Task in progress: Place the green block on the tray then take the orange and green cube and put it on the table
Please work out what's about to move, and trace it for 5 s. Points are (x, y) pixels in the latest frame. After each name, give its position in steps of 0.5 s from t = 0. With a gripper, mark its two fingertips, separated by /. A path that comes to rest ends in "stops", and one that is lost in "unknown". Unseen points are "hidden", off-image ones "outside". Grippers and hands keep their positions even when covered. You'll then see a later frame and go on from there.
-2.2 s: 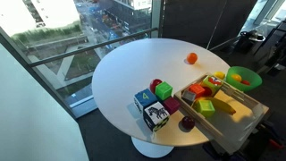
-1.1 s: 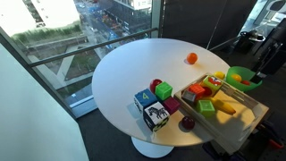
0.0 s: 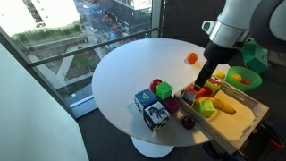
green block: (164, 90) (164, 90) (164, 90) (164, 90) (164, 90) (164, 90) (168, 89) (177, 87) (191, 89) (206, 94) (209, 93)
gripper: (205, 78)/(196, 90) (189, 77)/(178, 89) (177, 79)/(167, 90) (172, 80)/(160, 91) (173, 80)/(160, 90) (174, 83)/(161, 93) (172, 86)/(165, 92) (183, 82)/(176, 88) (196, 84)/(190, 91) (211, 89)/(205, 96) (219, 87)/(210, 99)

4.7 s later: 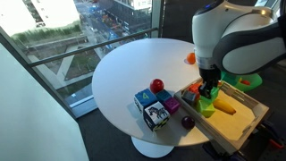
orange and green picture cube: (212, 85) (212, 85) (212, 85) (212, 85) (212, 85) (212, 85) (212, 85) (213, 85) (210, 85) (208, 82) (204, 76)
gripper: (214, 90)/(208, 97) (220, 85)/(209, 98) (225, 78)/(213, 90) (228, 75)/(215, 85) (223, 73)/(210, 82) (221, 74)/(209, 82) (220, 78)/(209, 85) (217, 80)/(212, 83) (216, 80)/(215, 80) (216, 76)/(215, 76) (214, 69)/(213, 69)

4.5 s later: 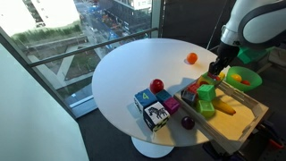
orange and green picture cube: (208, 82) (203, 75) (199, 69) (194, 67) (183, 73) (177, 76) stops
gripper: (216, 75)/(215, 76) (213, 68)/(213, 69) (208, 61)/(207, 61) (200, 59)/(200, 59) (200, 62)/(195, 64) (206, 61)/(193, 67) (217, 62)/(204, 70) (233, 58)/(219, 67) (248, 52)/(235, 63) (257, 48)/(246, 59) (258, 47)/(249, 58)

